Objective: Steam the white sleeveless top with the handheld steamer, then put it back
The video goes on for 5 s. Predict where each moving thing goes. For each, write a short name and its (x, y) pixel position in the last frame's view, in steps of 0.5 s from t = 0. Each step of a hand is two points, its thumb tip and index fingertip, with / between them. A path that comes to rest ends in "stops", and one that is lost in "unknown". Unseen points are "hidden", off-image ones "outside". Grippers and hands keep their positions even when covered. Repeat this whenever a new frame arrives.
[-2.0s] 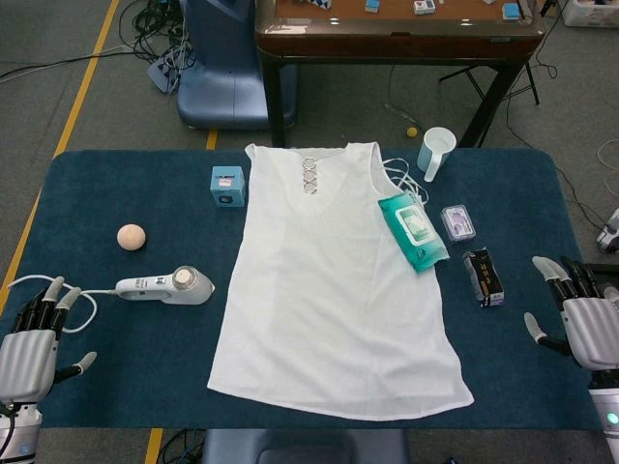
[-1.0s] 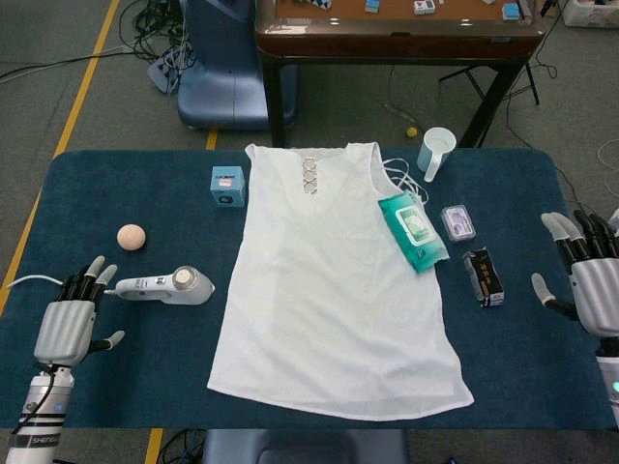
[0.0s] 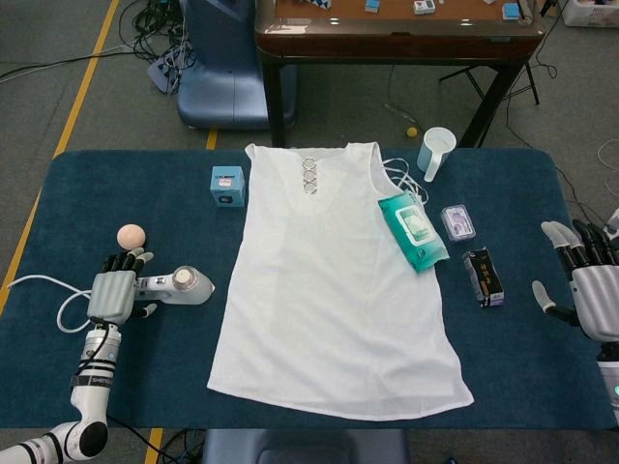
white handheld steamer: (170, 287) (170, 287) (170, 285) (171, 284) (172, 282) (176, 278) (183, 276) (208, 284) (246, 296) (270, 312) (278, 314)
left robot hand: (155, 305)/(152, 255) (151, 296)/(149, 256) (148, 293)/(148, 257) (149, 289)/(151, 259) (151, 285)/(153, 263) (158, 287)/(157, 265) (163, 287)/(162, 264) (186, 293)/(188, 270) (223, 302)/(227, 278) (251, 314)/(258, 291) (261, 316)/(270, 293)
right robot hand: (535, 282)/(543, 223) (537, 284)/(545, 225) (539, 285)/(548, 226) (539, 286)/(548, 227) (540, 287)/(550, 228) (538, 289)/(546, 230) (506, 306)/(505, 250) (465, 334)/(442, 290) (436, 357)/(400, 322) (423, 367)/(386, 335) (422, 370)/(383, 339)

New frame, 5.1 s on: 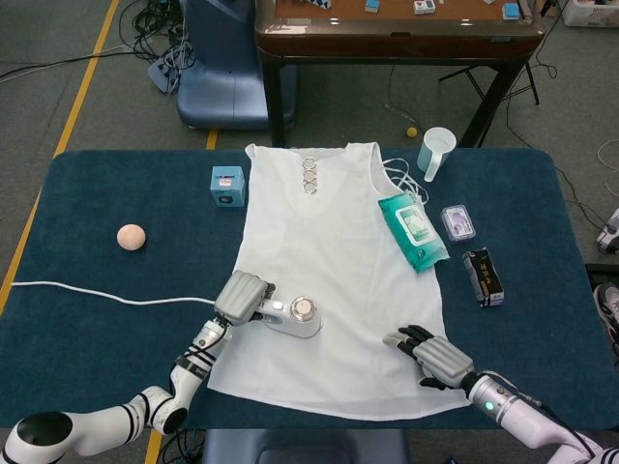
white handheld steamer: (280, 314) (275, 292) (270, 291) (271, 302) (290, 311) (273, 287) (246, 270) (271, 282) (302, 297) (319, 306) (309, 299)
left robot hand: (262, 315)/(272, 293) (259, 295)/(269, 272) (255, 294)/(265, 270) (256, 304)/(267, 280) (274, 312)/(285, 289) (257, 289)/(267, 265) (230, 275)/(239, 251) (255, 286)/(264, 262) (286, 299)/(298, 276) (303, 306)/(315, 284) (293, 300)/(305, 277)

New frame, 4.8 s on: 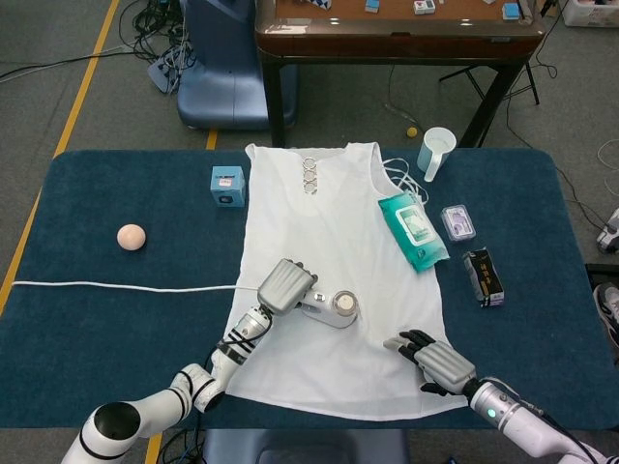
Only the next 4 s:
white handheld steamer: (317, 304) (296, 290) (272, 274) (238, 261) (208, 258) (191, 269) (183, 280) stops
left robot hand: (301, 304)/(314, 282) (280, 292)/(292, 269) (256, 278)/(267, 254) (222, 267)/(231, 243) (190, 267)/(194, 243) (172, 278)/(175, 253) (164, 289)/(170, 262) (157, 293)/(170, 230) (155, 299)/(158, 239)
right robot hand: (423, 374)/(384, 343) (420, 373)/(382, 344) (419, 373)/(380, 343) (419, 372)/(380, 342) (419, 369)/(381, 339) (412, 359)/(383, 321) (416, 342)/(399, 292) (426, 325)/(413, 272) (440, 315)/(431, 261)

